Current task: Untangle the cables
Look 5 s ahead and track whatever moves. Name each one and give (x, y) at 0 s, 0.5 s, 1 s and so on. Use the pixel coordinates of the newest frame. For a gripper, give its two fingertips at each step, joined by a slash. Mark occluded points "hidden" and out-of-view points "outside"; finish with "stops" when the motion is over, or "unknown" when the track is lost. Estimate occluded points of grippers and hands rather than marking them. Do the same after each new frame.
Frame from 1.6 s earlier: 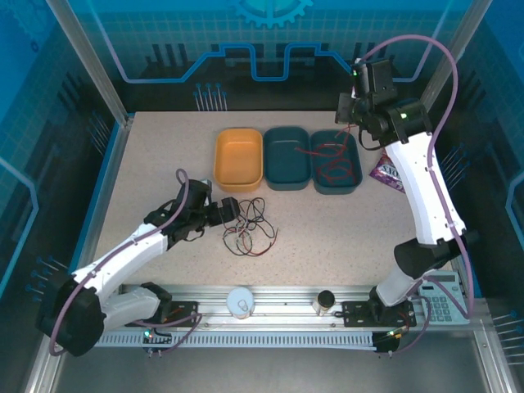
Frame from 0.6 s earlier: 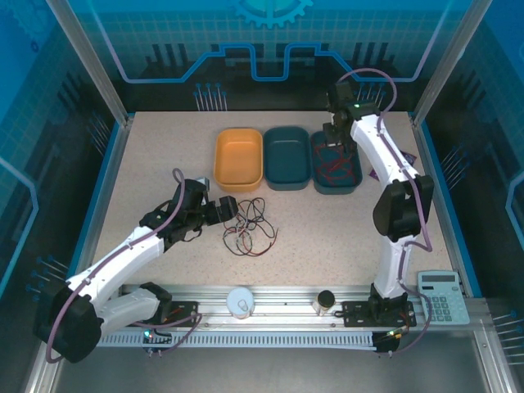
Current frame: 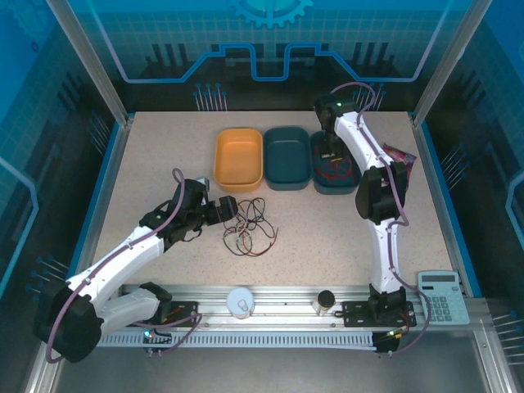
robot's left gripper: (207, 213)/(232, 206) (207, 213)/(233, 206) (208, 213)/(233, 206) (208, 214)/(234, 207) (208, 213)/(234, 206) (207, 213)/(232, 206) (198, 219)/(221, 204) (195, 221)/(216, 204) stops
robot's right gripper: (335, 159)/(335, 159) (343, 159)/(343, 159) (332, 164)/(333, 164) (323, 167)/(329, 166) (325, 154)/(338, 153) (302, 175)/(314, 173) (266, 222)/(275, 219) (243, 254)/(251, 249) (248, 252)/(255, 247) (248, 253)/(255, 248) (251, 249)/(252, 248)

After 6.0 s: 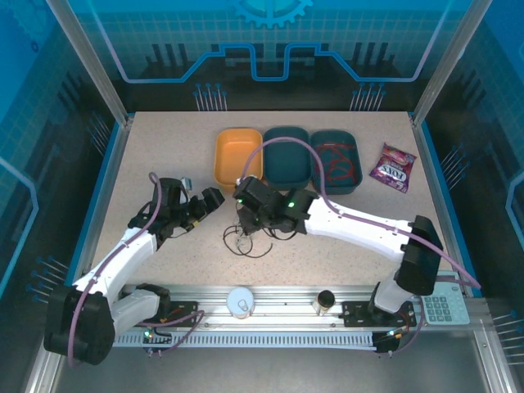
red cable: (251, 218) (251, 204) (256, 194) (263, 186) (277, 157) (317, 152) (337, 160) (337, 162) stops
robot's left gripper: (203, 214)/(222, 199) (210, 210)/(227, 196) (227, 200)/(236, 197) (231, 211)/(241, 207) (229, 212)/(242, 207) (224, 214)/(241, 207) (218, 214)/(237, 207) stops
robot's right gripper: (247, 215)/(248, 215) (251, 200)/(252, 200) (253, 196)/(253, 196) (258, 192)/(258, 192) (275, 172)/(276, 172) (310, 148)/(310, 148) (336, 138)/(336, 138) (333, 145)/(334, 145) (327, 150)/(327, 150) (322, 152)/(323, 152) (324, 161)/(324, 162)

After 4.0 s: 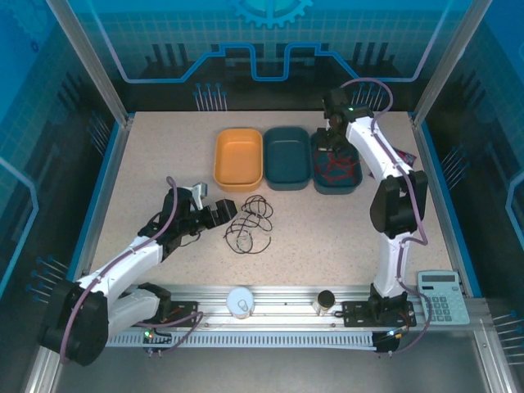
robot's left gripper: (216, 216)/(236, 208) (216, 215)/(235, 207) (215, 215)/(234, 207) (215, 215)/(234, 207) (214, 216)/(234, 208) (218, 210)/(237, 203) (220, 216)/(238, 209) (230, 220)/(241, 214) (240, 217)/(247, 214) (242, 212)/(243, 212) (240, 205)/(240, 205)
robot's right gripper: (327, 150)/(327, 150) (322, 152)/(323, 152) (323, 162)/(324, 162) (322, 165)/(326, 166) (323, 152)/(332, 154) (287, 166)/(306, 164) (265, 200)/(294, 197) (263, 211)/(292, 210) (262, 217)/(282, 217) (260, 221)/(271, 220) (261, 219)/(270, 218)

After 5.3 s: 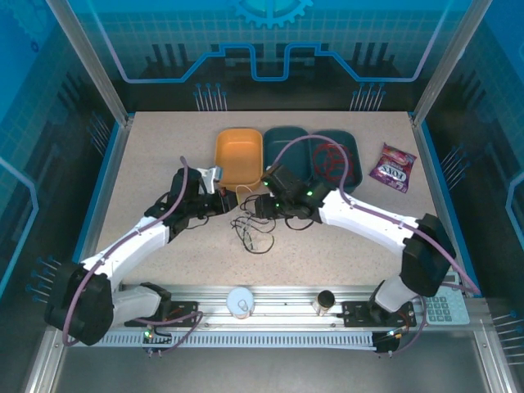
white cable: (247, 209) (246, 200) (245, 189) (243, 185) (244, 195) (247, 189) (247, 188) (246, 188) (246, 186) (247, 170) (237, 133)
white cable: (247, 232) (248, 230) (247, 229) (246, 230) (247, 228) (260, 220) (264, 221) (262, 221) (258, 222) (251, 227) (251, 228)
robot's left gripper: (239, 199)/(239, 199) (240, 191)/(240, 191) (239, 172)/(239, 172) (237, 170)/(237, 170) (230, 173)/(237, 170) (217, 199)/(236, 193) (225, 214)/(243, 211) (237, 216)/(260, 218) (237, 214)/(259, 213) (222, 228)/(232, 224) (218, 228)/(228, 224)
robot's right gripper: (260, 209)/(271, 208) (253, 208)/(262, 207) (241, 202)/(251, 199) (240, 206)/(248, 203) (252, 202)/(253, 201) (259, 179)/(260, 179) (261, 183)/(262, 183) (258, 188)/(259, 188) (255, 189)/(256, 189) (263, 170)/(263, 170) (264, 131)/(264, 131)

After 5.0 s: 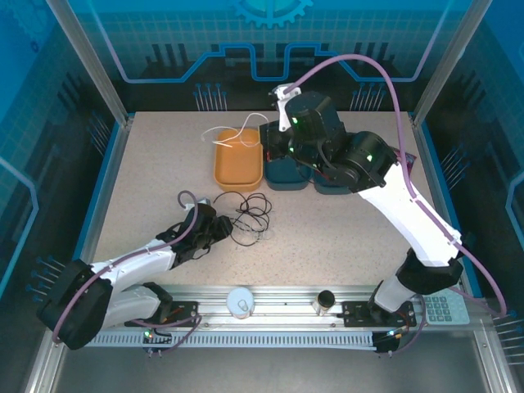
white cable: (237, 133) (264, 124) (272, 138) (280, 153) (287, 164) stops
robot's left gripper: (218, 228)/(228, 224) (212, 226)/(234, 216) (207, 223)/(231, 214) (207, 223)/(232, 215) (206, 224)/(231, 216) (206, 223)/(230, 213) (217, 218)/(239, 206) (221, 218)/(242, 206) (222, 218)/(242, 206) (225, 217)/(240, 208) (229, 216)/(234, 213)
robot's right gripper: (264, 130)/(264, 130) (282, 121)/(283, 121) (298, 142)/(299, 142) (301, 158)/(301, 158) (295, 167)/(306, 166) (280, 177)/(294, 176) (270, 222)/(283, 221) (260, 236)/(268, 236) (261, 234)/(266, 234) (261, 234)/(262, 234) (247, 225)/(248, 225)

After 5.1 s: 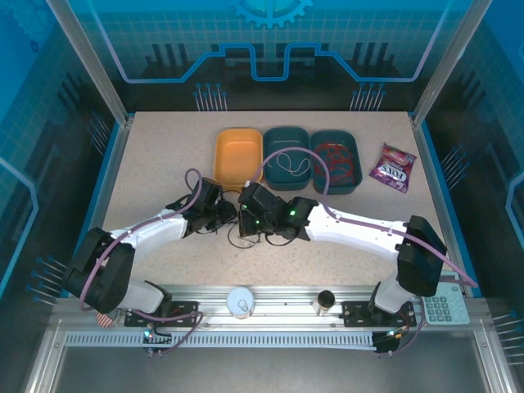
white cable: (249, 224) (245, 207) (250, 208) (256, 194) (262, 180) (268, 170) (268, 172) (269, 172) (286, 167) (307, 161) (368, 156)
robot's left gripper: (229, 216)/(234, 213) (228, 218)/(231, 216) (224, 220)/(226, 219) (221, 216)/(224, 215) (214, 216)/(225, 210) (217, 215)/(235, 211) (244, 220)/(257, 232) (253, 219)/(262, 225) (250, 216)/(250, 216) (229, 210)/(229, 210) (211, 212)/(212, 212)
robot's right gripper: (243, 222)/(244, 221) (244, 205)/(244, 205) (258, 188)/(259, 188) (263, 196)/(263, 196) (271, 155)/(272, 155) (281, 138)/(282, 138) (282, 135)/(283, 135) (281, 135)/(282, 134) (313, 124)/(313, 124) (362, 126)/(362, 126) (371, 131)/(372, 131)

